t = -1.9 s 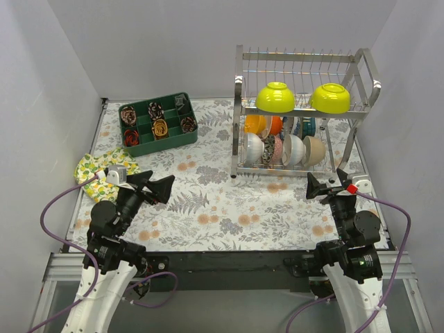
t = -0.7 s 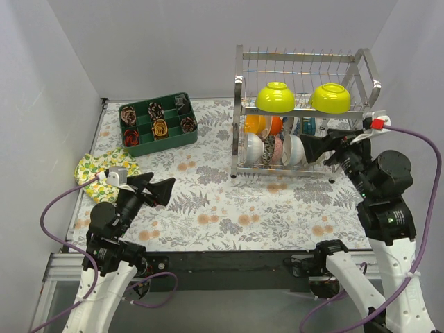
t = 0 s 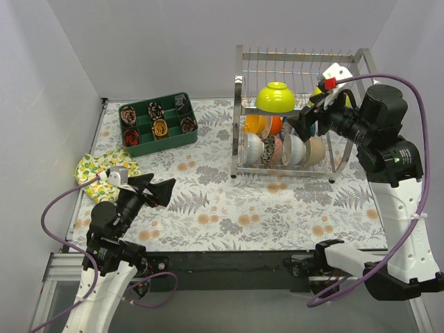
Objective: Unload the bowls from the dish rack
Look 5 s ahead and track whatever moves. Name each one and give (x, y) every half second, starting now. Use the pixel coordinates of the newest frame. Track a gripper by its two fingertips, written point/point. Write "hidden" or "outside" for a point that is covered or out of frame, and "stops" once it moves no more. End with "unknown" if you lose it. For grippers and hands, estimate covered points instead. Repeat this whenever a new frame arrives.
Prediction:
lime green bowl: (275, 98) (275, 98) (275, 98) (275, 98) hidden hidden (282, 69) (275, 109) (256, 159) (249, 181) (248, 193)
robot's left gripper: (154, 174)/(175, 178) (154, 174)/(175, 178) (154, 173)/(175, 178) (154, 174)/(175, 179) (154, 174)/(175, 179) (154, 174)/(175, 179) (153, 174)/(175, 179) (154, 174)/(175, 179) (165, 174)/(184, 180) (192, 183)/(203, 186) (218, 193)/(230, 196)
robot's right gripper: (286, 118)/(308, 99) (269, 120)/(282, 89) (269, 112)/(280, 82) (264, 111)/(272, 81) (264, 109)/(270, 85) (264, 106)/(271, 82) (271, 83)/(282, 58) (265, 119)/(278, 93) (249, 165)/(256, 144) (245, 175)/(254, 164) (247, 182)/(255, 179)

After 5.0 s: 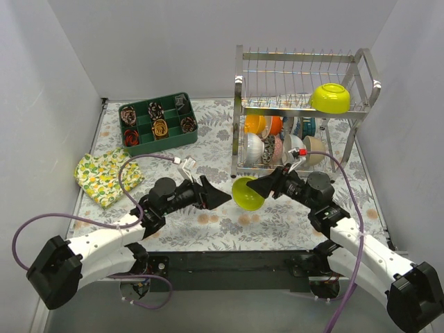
lime green bowl: (248, 194) (249, 200) (245, 202) (217, 189) (187, 176) (181, 173) stops
robot's left gripper: (219, 194)/(231, 196) (235, 199)/(244, 199) (239, 202)/(241, 202) (210, 194)/(212, 193) (173, 182)/(175, 181) (161, 183)/(181, 173) (153, 165)/(175, 158) (157, 172)/(179, 173) (157, 170)/(179, 174) stops
robot's right gripper: (247, 182)/(255, 179) (249, 188)/(256, 187) (251, 192)/(257, 191) (253, 193)/(262, 187) (262, 193)/(277, 187) (269, 194)/(287, 189) (281, 181)/(303, 173) (303, 141)/(334, 127) (311, 117)/(337, 93) (309, 113)/(329, 86) (314, 113)/(333, 87)

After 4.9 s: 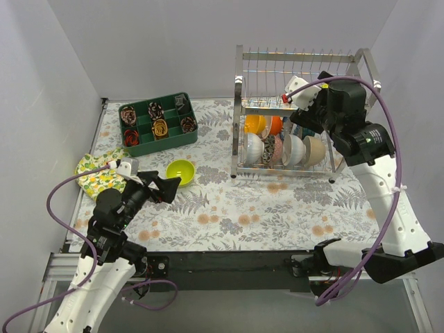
lime green bowl: (330, 99) (330, 99) hidden hidden (335, 81) (336, 74) hidden hidden hidden hidden (331, 65)
robot's right gripper: (314, 112)/(334, 86) (314, 114)/(331, 89) (318, 110)/(331, 90) (318, 109)/(331, 90) (327, 87)/(327, 87) (328, 81)/(329, 81) (324, 75)/(337, 66) (313, 63)/(325, 55) (310, 71)/(320, 64) (316, 75)/(316, 75) (308, 75)/(308, 75)

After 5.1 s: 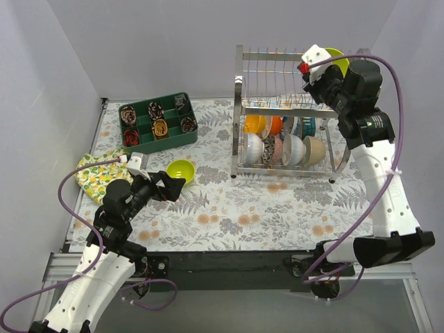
lime green bowl: (331, 65) (298, 112) (258, 175) (232, 204) (223, 209) (217, 203) (194, 177) (183, 167) stops
robot's left gripper: (164, 174)/(185, 179) (164, 174)/(186, 179) (170, 180)/(190, 182) (188, 190)/(206, 185) (199, 206)/(216, 203) (204, 208)/(206, 208) (182, 173)/(183, 172) (168, 172)/(169, 171) (158, 174)/(180, 166) (150, 172)/(173, 165) (153, 170)/(176, 167)
robot's right gripper: (306, 76)/(307, 76) (286, 118)/(287, 118) (246, 194)/(246, 193) (225, 224)/(225, 224) (215, 227)/(215, 227) (212, 232)/(212, 217) (221, 218)/(235, 195) (243, 204)/(263, 191) (246, 204)/(267, 192) (251, 195)/(273, 186) (288, 171)/(312, 171)

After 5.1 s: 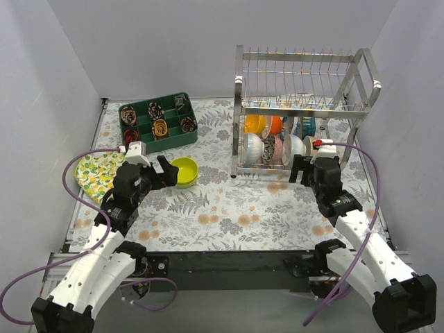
beige bowl with white interior: (313, 151) (313, 151) (313, 151) (313, 151) (313, 151) (314, 151) (315, 151) (318, 149) (324, 145) (300, 164) (273, 188)
robot's left gripper: (154, 170)/(177, 167) (158, 170)/(181, 169) (161, 170)/(183, 170) (162, 171)/(184, 171) (163, 171)/(184, 172) (163, 171)/(185, 172) (163, 171)/(185, 172) (163, 171)/(185, 172) (163, 171)/(185, 172) (166, 172)/(187, 173) (195, 186)/(212, 187)
robot's right gripper: (293, 168)/(317, 169) (306, 160)/(330, 163) (305, 157)/(328, 158) (305, 154)/(329, 153) (306, 153)/(329, 152) (306, 155)/(323, 155) (307, 154)/(325, 153) (308, 155)/(327, 154) (314, 150)/(333, 149) (305, 157)/(324, 159) (269, 190)/(280, 190)

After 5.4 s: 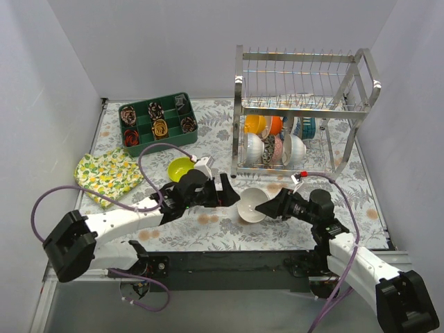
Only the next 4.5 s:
beige bowl with white interior: (253, 205) (245, 203) (221, 200) (199, 197) (193, 196) stops
robot's left gripper: (220, 197)/(239, 197) (239, 204)/(241, 204) (223, 204)/(225, 204) (183, 200)/(186, 200) (176, 204)/(191, 201) (171, 193)/(194, 187) (156, 180)/(179, 177) stops
robot's right gripper: (256, 206)/(262, 206) (253, 205)/(257, 205) (253, 203)/(259, 200) (256, 204)/(267, 201) (262, 193)/(279, 190) (272, 177)/(293, 175) (287, 160)/(309, 162) (291, 152)/(311, 153) (289, 153)/(308, 153) (286, 154)/(302, 152)

